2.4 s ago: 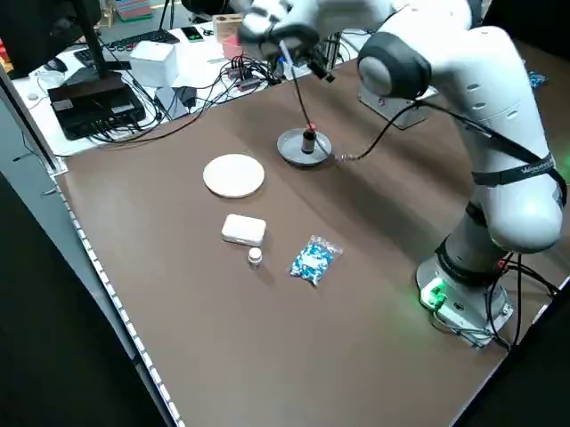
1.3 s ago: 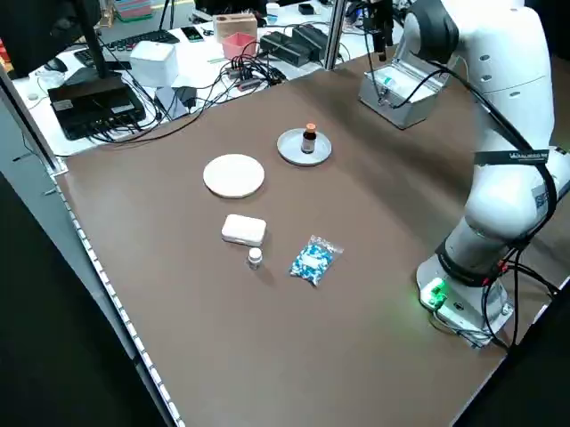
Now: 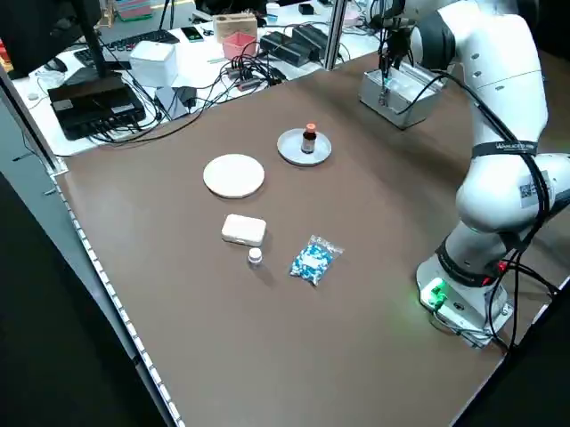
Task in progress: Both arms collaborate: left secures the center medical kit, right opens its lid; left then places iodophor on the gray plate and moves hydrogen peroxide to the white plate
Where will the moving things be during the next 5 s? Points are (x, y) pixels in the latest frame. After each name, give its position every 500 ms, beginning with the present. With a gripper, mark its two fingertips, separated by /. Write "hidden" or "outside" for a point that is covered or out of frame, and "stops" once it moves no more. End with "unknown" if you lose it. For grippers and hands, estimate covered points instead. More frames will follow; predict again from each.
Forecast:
black two-finger gripper: (385, 76)/(397, 68) (388, 79)/(401, 71) (391, 82)/(405, 74) (392, 84)/(406, 76) (393, 85)/(407, 77) (394, 86)/(406, 79) (395, 86)/(404, 81) (394, 85)/(401, 80) (393, 82)/(400, 77) (391, 79)/(398, 75) (378, 68)/(385, 64)

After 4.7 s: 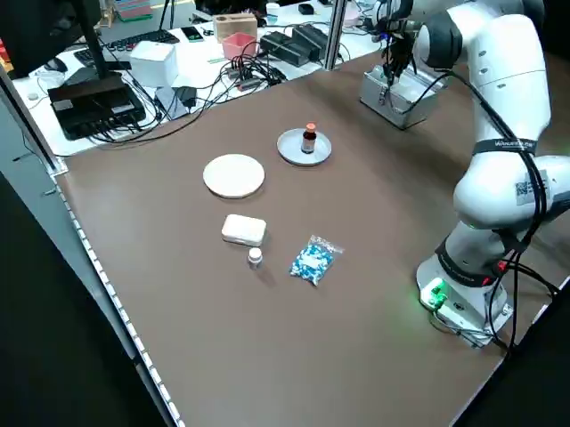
small white bottle with teal label: hidden hidden (355, 52) (329, 61) (303, 71) (286, 77) hidden hidden hidden hidden hidden
black two-finger gripper: (390, 78)/(397, 74) (372, 63)/(379, 59) (353, 50)/(359, 46) (328, 59)/(334, 55) (303, 69)/(309, 64) (276, 83)/(281, 78) (243, 109)/(249, 104) (239, 132)/(246, 129) (236, 151)/(245, 149) (236, 161)/(246, 160) (236, 165)/(247, 164)

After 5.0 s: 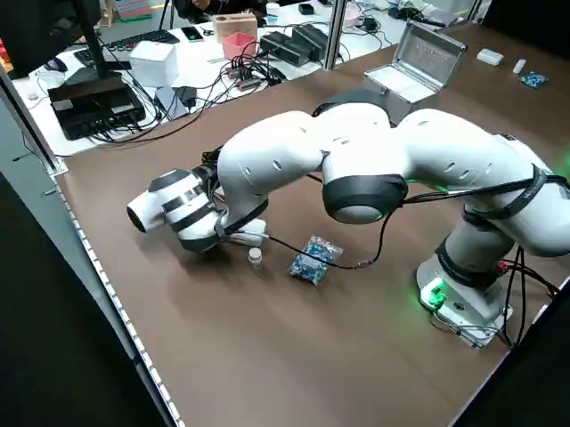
black two-finger gripper: (236, 165)/(247, 164) (234, 165)/(249, 163) (232, 165)/(250, 162) (244, 153)/(257, 149) (265, 131)/(267, 127) (285, 109)/(276, 105) (299, 89)/(285, 85) (310, 70)/(294, 65) (316, 52)/(298, 46) (316, 36)/(299, 30) (317, 19)/(300, 13)

